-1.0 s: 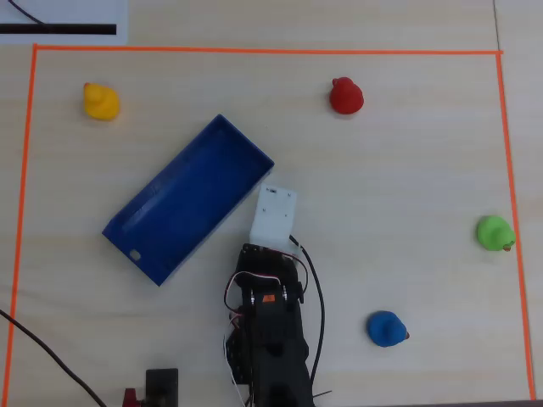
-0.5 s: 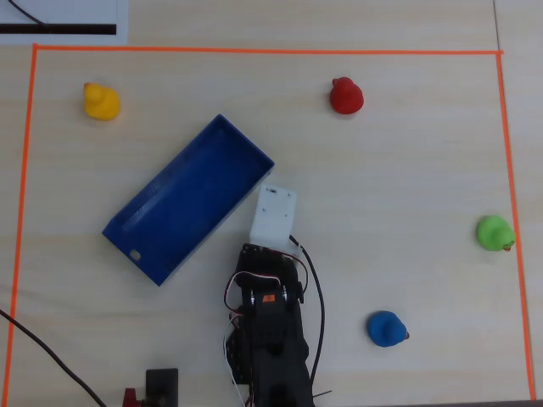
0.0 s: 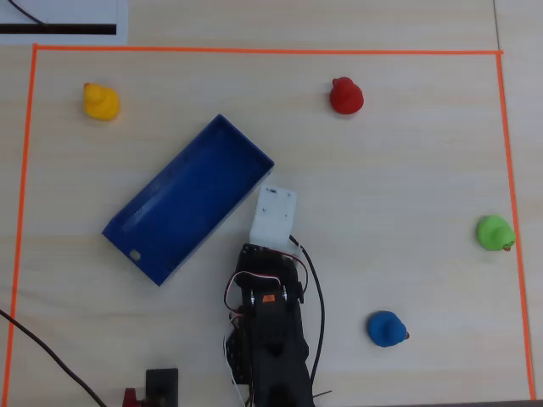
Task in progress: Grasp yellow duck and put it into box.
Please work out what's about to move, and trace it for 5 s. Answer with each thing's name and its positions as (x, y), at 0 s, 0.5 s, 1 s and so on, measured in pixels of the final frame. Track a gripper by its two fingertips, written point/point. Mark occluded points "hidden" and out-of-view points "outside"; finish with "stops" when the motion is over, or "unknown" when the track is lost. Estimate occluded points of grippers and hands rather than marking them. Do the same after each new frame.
gripper: (262, 250)/(262, 250) (262, 250)/(262, 250) (262, 250)/(262, 250) (262, 250)/(262, 250) (265, 241)/(265, 241) (228, 147)/(215, 145) (177, 92)/(140, 95) (146, 99)/(108, 119) (128, 104)/(94, 126) (123, 100)/(90, 119) (115, 88)/(81, 106)

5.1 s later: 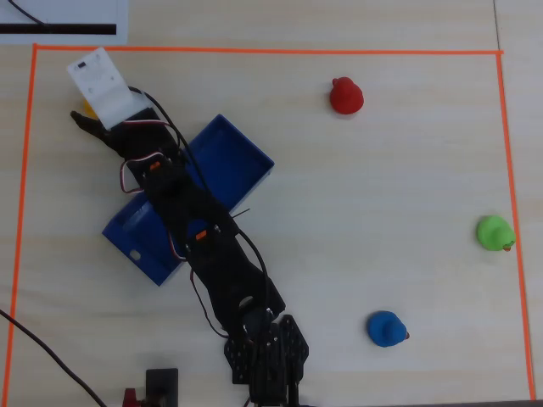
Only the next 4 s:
yellow rubber duck: (101, 102) (101, 102) hidden hidden hidden hidden hidden (190, 227) (183, 233)
gripper: (110, 85)/(76, 103) (102, 84)/(68, 102) (96, 76)/(77, 84) (96, 75)/(91, 77) (139, 21)/(133, 22) (236, 115)/(230, 113) (236, 168)/(232, 166) (203, 206)/(198, 205) (201, 205)/(169, 194)

